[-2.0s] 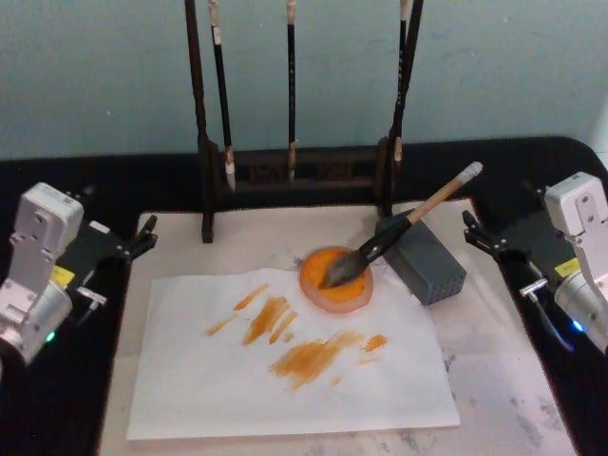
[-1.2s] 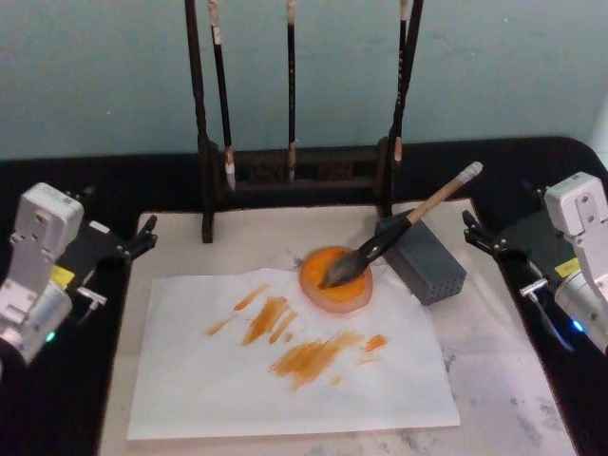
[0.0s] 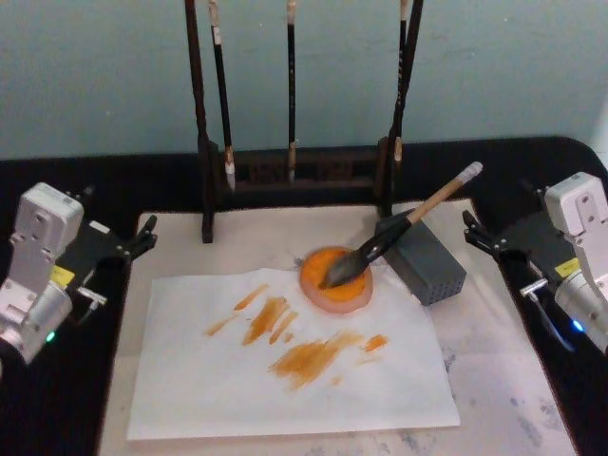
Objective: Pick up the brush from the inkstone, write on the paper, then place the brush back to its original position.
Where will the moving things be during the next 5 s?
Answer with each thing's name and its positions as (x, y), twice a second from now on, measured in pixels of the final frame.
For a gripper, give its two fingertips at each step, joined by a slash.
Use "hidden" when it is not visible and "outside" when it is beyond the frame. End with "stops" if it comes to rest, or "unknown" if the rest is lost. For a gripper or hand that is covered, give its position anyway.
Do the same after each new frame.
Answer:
robot's right gripper: (466, 211)/(520, 180) (464, 210)/(516, 192) (460, 197)/(502, 204) (453, 177)/(484, 200) (441, 169)/(468, 198) (434, 172)/(461, 202) (436, 172)/(463, 202) (438, 176)/(459, 197) (446, 184)/(453, 191) (447, 185)/(453, 191) (451, 168)/(457, 174)

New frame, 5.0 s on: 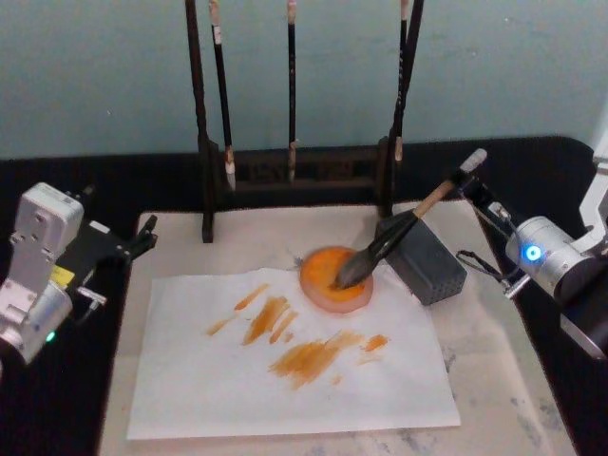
large calligraphy brush: (407, 222) (403, 194) (394, 175) (378, 168) (346, 181) (314, 198) (295, 215) (277, 227) (258, 250) (256, 256) (264, 254)
robot's right gripper: (451, 168)/(457, 174) (443, 130)/(449, 135) (417, 90)/(426, 91) (386, 91)/(396, 89) (343, 105)/(353, 100) (303, 125)/(313, 118) (283, 142)/(292, 135) (262, 156)/(271, 147) (241, 180)/(250, 170) (236, 191)/(245, 181) (252, 184)/(261, 176)

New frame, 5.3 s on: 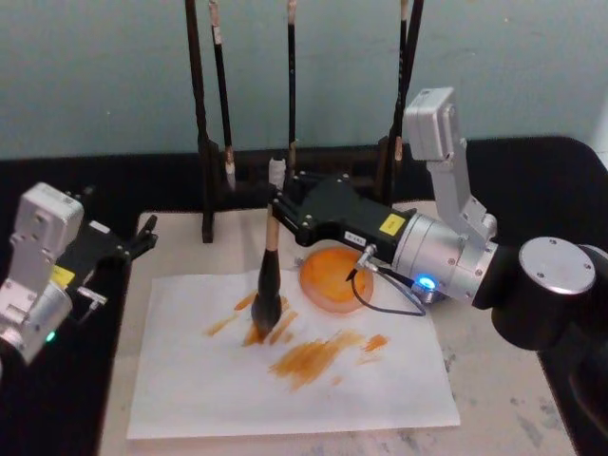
large calligraphy brush: (271, 252) (282, 242) (295, 235) (302, 228) (304, 222) (316, 210) (330, 191) (337, 183) (336, 185) (342, 188) (353, 191)
robot's right gripper: (260, 179)/(269, 171) (273, 173)/(282, 165) (289, 166)/(297, 158) (297, 162)/(306, 154) (298, 158)/(307, 149) (300, 138)/(310, 129) (316, 117)/(326, 110) (332, 102)/(342, 96) (329, 110)/(339, 105) (338, 117)/(348, 112) (363, 119)/(373, 115)

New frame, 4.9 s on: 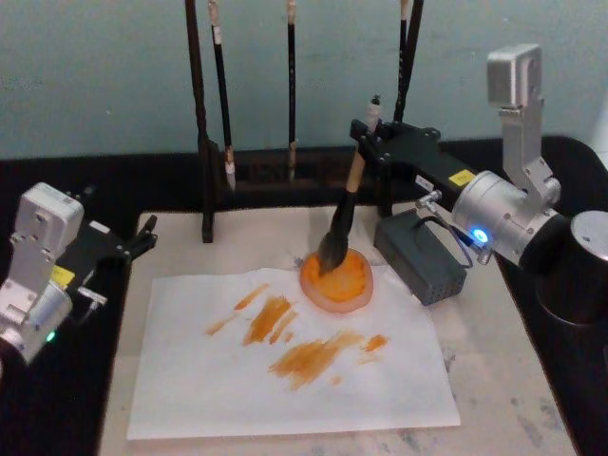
large calligraphy brush: (351, 190) (363, 196) (375, 202) (385, 206) (389, 208) (389, 210) (385, 213) (383, 215) (383, 215) (384, 215) (389, 222)
round dish of orange ink: (336, 279) (336, 279) (336, 279) (335, 280) (334, 281) (331, 281) (326, 282) stops
robot's right gripper: (356, 119)/(366, 114) (381, 128)/(391, 125) (401, 138)/(411, 135) (420, 147)/(430, 146) (428, 154)/(438, 154) (429, 156)/(439, 156) (422, 163)/(440, 162) (411, 159)/(452, 157) (408, 158)/(456, 155) (408, 157)/(456, 155) (430, 162)/(479, 162)

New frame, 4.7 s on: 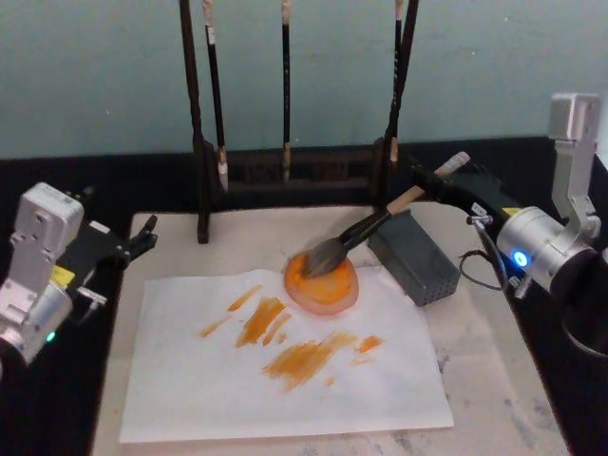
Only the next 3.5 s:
large calligraphy brush: (384, 216) (392, 226) stops
robot's right gripper: (411, 157)/(459, 155) (443, 165)/(492, 167) (463, 170)/(512, 174) (483, 183)/(532, 188) (469, 208)/(526, 196) (446, 231)/(503, 208) stops

